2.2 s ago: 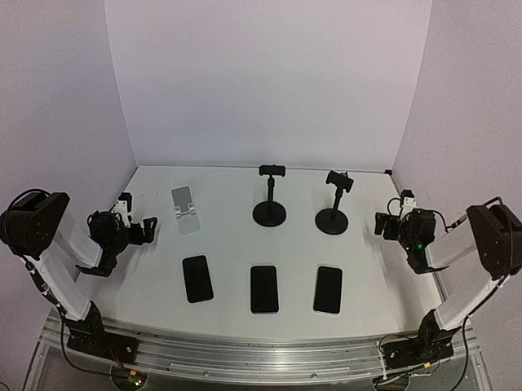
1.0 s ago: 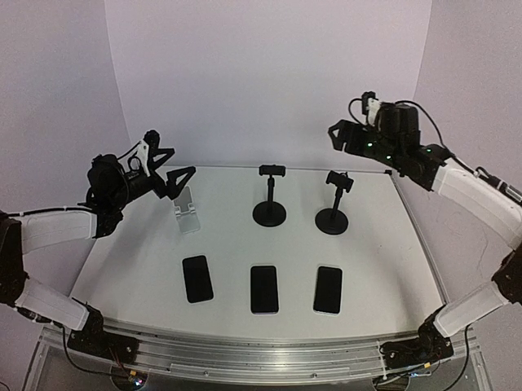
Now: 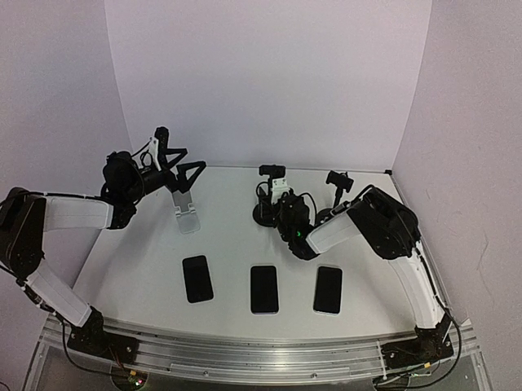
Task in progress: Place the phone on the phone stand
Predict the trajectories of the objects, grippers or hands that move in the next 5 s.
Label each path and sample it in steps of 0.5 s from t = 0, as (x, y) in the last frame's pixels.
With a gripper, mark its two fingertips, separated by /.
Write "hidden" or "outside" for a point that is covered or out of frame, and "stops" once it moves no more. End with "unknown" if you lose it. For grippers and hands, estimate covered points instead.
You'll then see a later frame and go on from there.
black smartphone: (264, 289) (264, 289) (264, 289) (264, 289) (264, 289) (264, 289) (264, 289) (260, 284) (246, 268) (226, 241) (208, 206)
black round-base phone stand: (270, 198) (272, 197) (264, 210) (256, 220) stops
robot's left gripper: (186, 151)/(204, 164) (186, 146)/(205, 158) (186, 145)/(205, 158) (186, 144)/(205, 158) (185, 146)/(204, 160) (179, 154)/(197, 166) (178, 157)/(197, 170) (178, 157)/(197, 170) (179, 171)/(194, 183) (197, 189)/(196, 206) (196, 175)/(199, 184)
robot's right gripper: (262, 188)/(279, 185) (268, 185)/(274, 184) (261, 196)/(264, 195) (246, 215)/(264, 209) (234, 231)/(266, 220) (243, 278)/(278, 274) (244, 299)/(279, 293) (253, 299)/(276, 295) (248, 292)/(269, 285) (208, 238)/(234, 230) (195, 203)/(222, 197)

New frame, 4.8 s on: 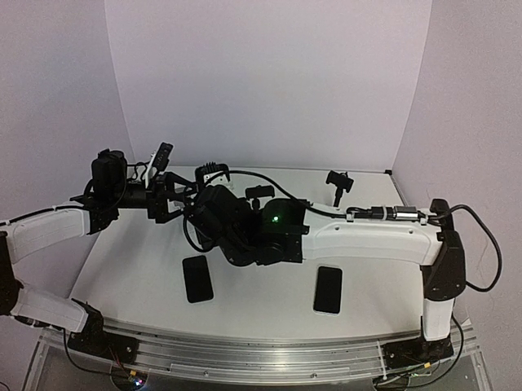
black smartphone: (209, 217) (206, 186) (203, 181) (209, 169) (230, 154) (240, 149) (244, 150) (249, 156) (255, 160) stops
robot's left gripper: (198, 187)/(196, 203) (199, 171)/(204, 176) (202, 167)/(203, 167) (209, 154)/(209, 154) (231, 134)/(232, 135) (241, 135)/(241, 135) (241, 134)/(241, 134) (248, 142)/(249, 143) (254, 146)/(255, 147) (258, 147)/(258, 148) (255, 151)/(255, 152)
robot's right gripper: (201, 215)/(228, 208) (190, 204)/(216, 197) (189, 198)/(215, 191) (216, 188)/(254, 176) (275, 190)/(295, 188) (269, 197)/(281, 194) (271, 200)/(279, 198) (271, 198)/(278, 196) (273, 196)/(273, 196) stops

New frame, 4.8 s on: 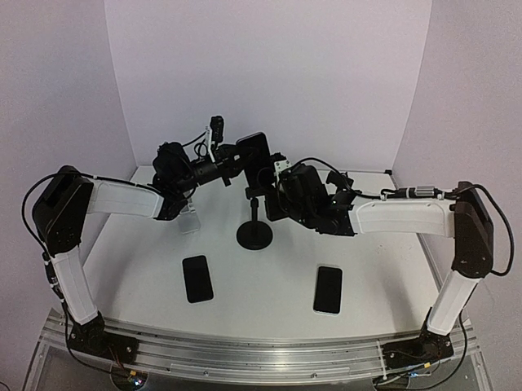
black smartphone: (256, 162) (258, 163) (257, 165) (254, 167) (255, 169) (255, 181) (252, 191) (250, 193) (252, 192) (258, 188) (263, 182)
black round-base phone stand: (255, 219) (255, 219) (254, 220) (254, 220) (254, 220) (250, 220) (247, 220) (246, 219) (248, 217) (254, 214) (259, 208)
robot's left gripper: (256, 149)/(256, 150) (255, 152)/(256, 153) (260, 152)/(260, 153) (255, 156)/(256, 157) (255, 159)/(255, 160) (259, 164)/(259, 165) (253, 183)/(253, 184) (252, 183)/(252, 184) (253, 184)/(253, 186) (260, 180)/(260, 181) (265, 174)/(266, 175)
robot's right gripper: (270, 196)/(270, 196) (270, 196)/(270, 196) (269, 197)/(269, 197) (268, 199)/(268, 199) (269, 201)/(269, 201) (274, 203)/(274, 203) (279, 195)/(279, 195) (276, 195)/(276, 195) (271, 193)/(278, 191) (269, 193)/(279, 191) (272, 191)/(284, 189)

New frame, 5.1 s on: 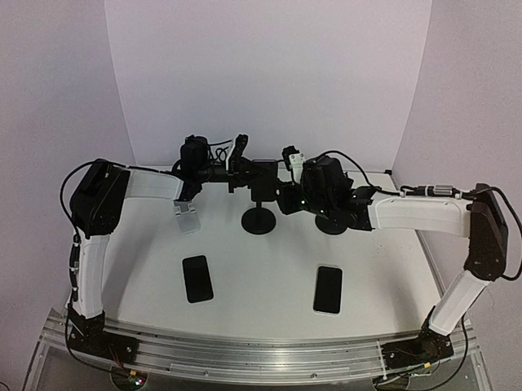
black round-base phone stand: (334, 204) (334, 204) (334, 204) (334, 204) (334, 204) (334, 204) (334, 205) (332, 206) (328, 216) (291, 245) (270, 254)
robot's left gripper: (266, 172)/(266, 173) (265, 170)/(265, 173) (260, 168)/(260, 178) (238, 162)/(238, 176) (233, 162)/(233, 177) (230, 159)/(230, 175) (230, 159)/(231, 175) (230, 158)/(230, 175) (230, 158)/(230, 174) (227, 163)/(226, 179) (223, 162)/(222, 179)
robot's right gripper: (272, 191)/(284, 189) (273, 190)/(285, 187) (273, 191)/(288, 188) (304, 177)/(331, 181) (343, 161)/(363, 161) (338, 178)/(348, 176) (339, 183)/(347, 182) (340, 184)/(343, 183) (336, 192)/(339, 191) (301, 224)/(303, 222) (273, 234)/(275, 231)

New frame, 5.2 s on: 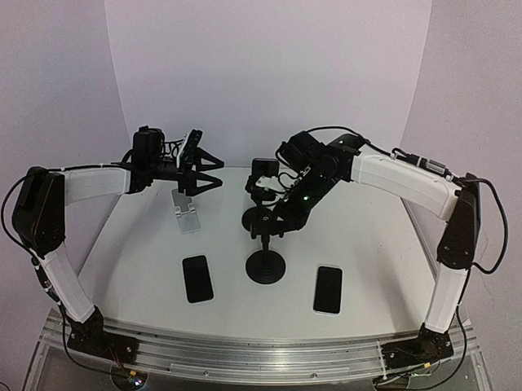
black smartphone with silver edge: (328, 290) (328, 290) (328, 290) (328, 290) (328, 290) (328, 290) (329, 290) (332, 270) (330, 207) (299, 148) (262, 139)
robot's left gripper: (223, 164)/(221, 182) (223, 167)/(220, 185) (223, 168)/(220, 186) (214, 156)/(216, 168) (199, 152)/(205, 159) (198, 153)/(204, 159) (198, 152)/(204, 159) (198, 152)/(204, 160) (210, 149)/(214, 159) (237, 110)/(242, 118) (247, 117)/(256, 121)
robot's right gripper: (272, 232)/(273, 229) (266, 233)/(274, 219) (268, 222)/(286, 201) (333, 164)/(366, 176) (318, 268)/(352, 275) (307, 287)/(340, 293) (316, 293)/(338, 296) (316, 285)/(337, 287) (322, 212)/(344, 216) (274, 138)/(298, 140) (246, 140)/(271, 138)

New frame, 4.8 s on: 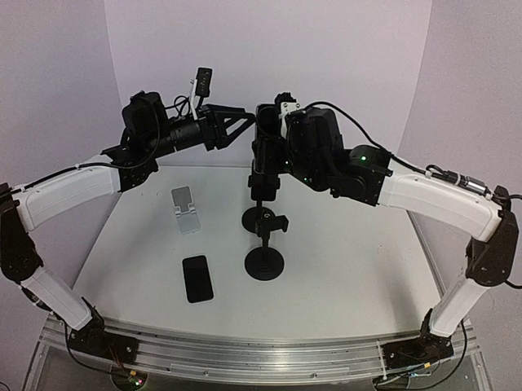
black smartphone with silver edge: (268, 139) (255, 138) (242, 135) (233, 135) (229, 139) (231, 131) (227, 135) (226, 140) (245, 148) (266, 163) (275, 176)
robot's left gripper: (244, 112)/(254, 118) (250, 116)/(256, 119) (247, 117)/(247, 118) (238, 115)/(237, 115) (235, 117)/(234, 118) (235, 125)/(231, 129) (236, 129)/(234, 131) (236, 132)/(236, 132) (255, 139)/(255, 140) (278, 153)/(279, 153) (288, 175)/(288, 176)
robot's right gripper: (255, 145)/(280, 144) (238, 144)/(264, 140) (223, 152)/(262, 141) (241, 148)/(264, 137) (231, 160)/(232, 160) (231, 153)/(231, 153) (229, 160)/(229, 159) (231, 162)/(236, 156) (298, 202)/(320, 200) (292, 240)/(305, 235) (284, 229)/(296, 224)

